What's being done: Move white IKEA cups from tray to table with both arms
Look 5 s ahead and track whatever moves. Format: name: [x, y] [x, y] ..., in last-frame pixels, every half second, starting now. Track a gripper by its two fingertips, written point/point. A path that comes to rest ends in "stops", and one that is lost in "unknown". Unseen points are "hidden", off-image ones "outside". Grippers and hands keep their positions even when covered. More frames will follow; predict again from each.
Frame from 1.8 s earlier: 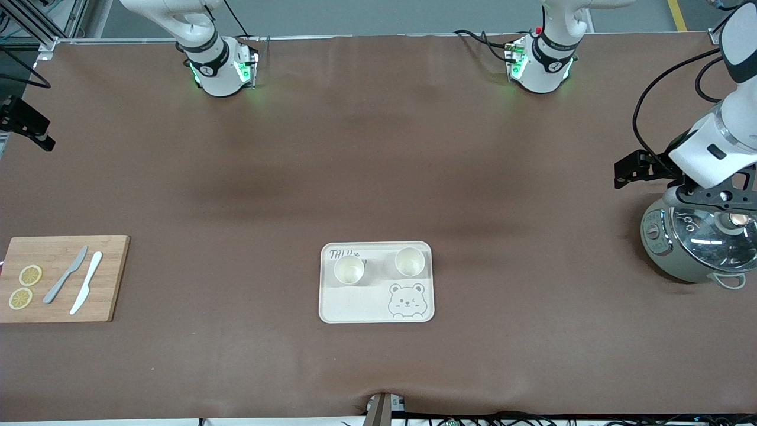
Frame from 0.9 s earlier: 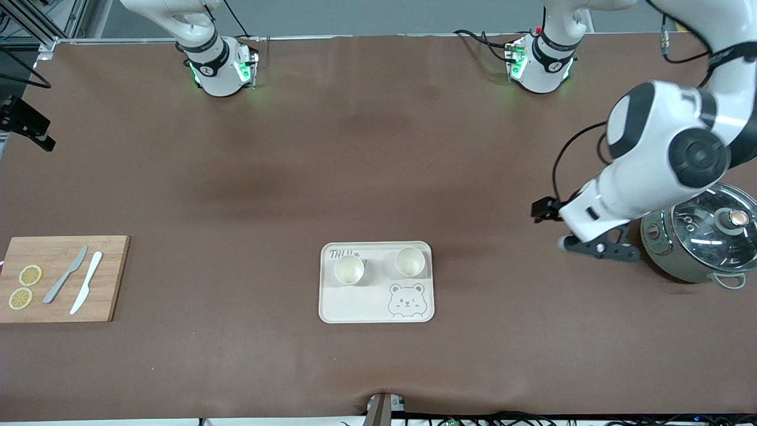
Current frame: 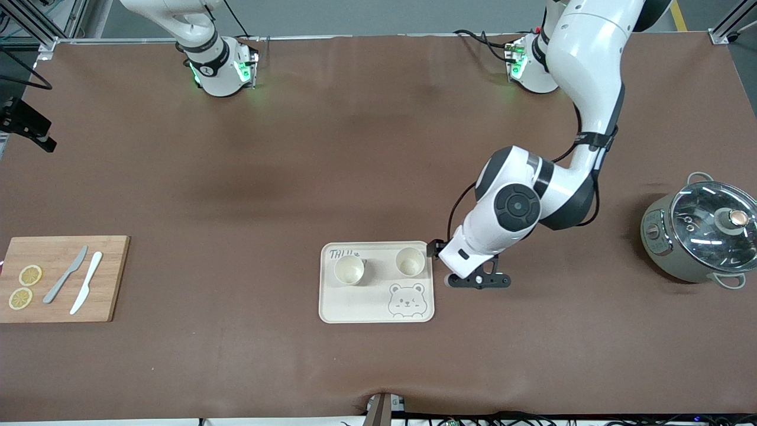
white cup: [409, 262] [409, 262] [409, 262] [409, 262] [409, 262] [411, 262] [453, 256] [505, 241] [514, 224] [516, 217] [522, 215]
robot's left gripper: [434, 256]/[470, 257] [420, 254]/[454, 256] [410, 259]/[443, 261] [408, 264]/[439, 266] [409, 265]/[426, 264] [418, 265]/[420, 265] [461, 265]/[463, 265] [520, 245]/[521, 246] [525, 227]/[526, 227] [518, 222]/[519, 222] [540, 224]/[541, 225]
robot's right gripper: outside/[49, 145] outside/[50, 146] outside/[50, 146] outside/[50, 146] outside/[50, 146] [2, 149]/[55, 150] [14, 154]/[67, 154] [77, 188]/[125, 184] [127, 217]/[170, 216] [205, 223]/[245, 227] [255, 237]/[292, 242]

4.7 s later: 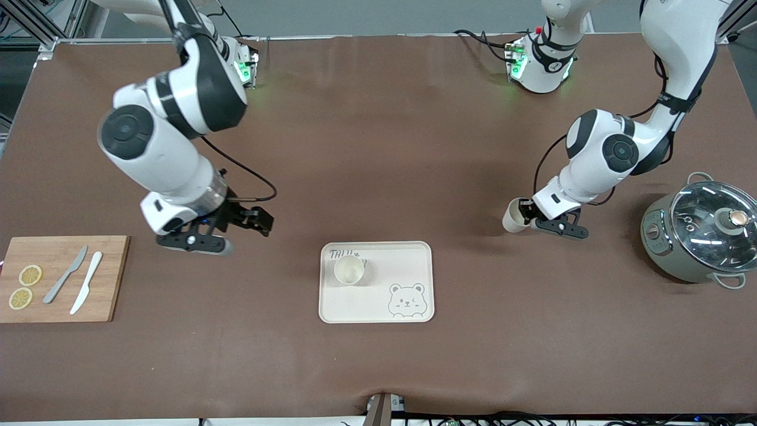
robot's left gripper: [527, 223]/[529, 223] [539, 223]/[540, 224] [537, 223]/[538, 223] [538, 224]/[549, 227] [546, 220]/[579, 228] [569, 231]/[607, 236] [583, 263]/[619, 267] [529, 286]/[566, 283] [513, 302]/[549, 296] [561, 268]/[607, 263] [661, 209]/[716, 214]
robot's right gripper: [228, 227]/[267, 231] [267, 240]/[304, 244] [296, 249]/[330, 253] [305, 256]/[338, 261] [317, 259]/[349, 263] [318, 261]/[349, 265] [318, 262]/[349, 266] [320, 264]/[350, 268] [330, 267]/[344, 269] [337, 268]/[338, 268] [338, 265]/[339, 265]

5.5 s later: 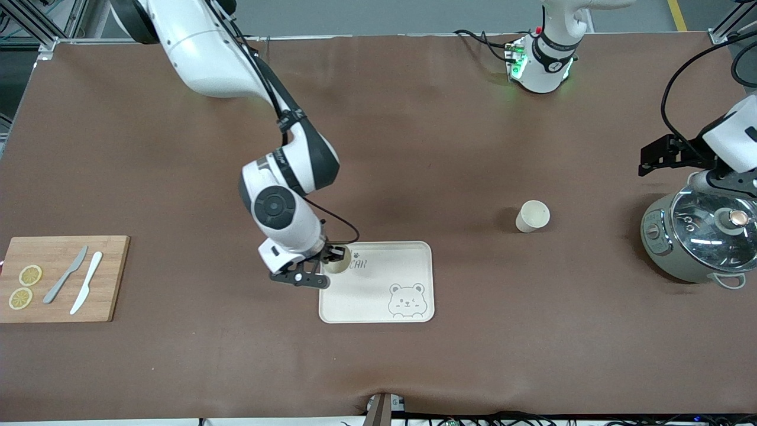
white cup: [336, 258] [270, 268] [225, 276] [189, 279] [185, 285] [188, 288] [191, 292] stops
robot's left gripper: [642, 173]/[692, 182] [624, 177]/[672, 188] [626, 177]/[675, 183] [620, 176]/[669, 183] [626, 177]/[677, 184] [629, 178]/[680, 185] [629, 176]/[680, 187] [623, 176]/[674, 187] [611, 175]/[661, 188] [604, 179]/[654, 192] [605, 180]/[654, 193]
robot's right gripper: [324, 259]/[325, 259] [256, 271]/[257, 271] [210, 281]/[211, 280] [175, 285]/[177, 285] [173, 293]/[174, 293] [179, 295]/[180, 294] [180, 299]/[181, 298] [181, 300]/[183, 300] [183, 301]/[184, 300] [176, 304]/[193, 297] [163, 307]/[195, 294]

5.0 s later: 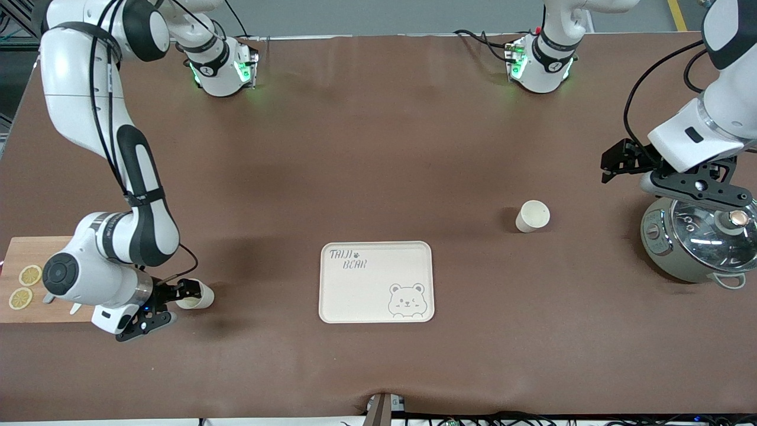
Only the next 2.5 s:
robot's right gripper: [163, 308]/[195, 295] [150, 289]/[183, 277] [84, 219]/[127, 210] [36, 141]/[86, 138] [25, 125]/[74, 125] [23, 124]/[73, 124]

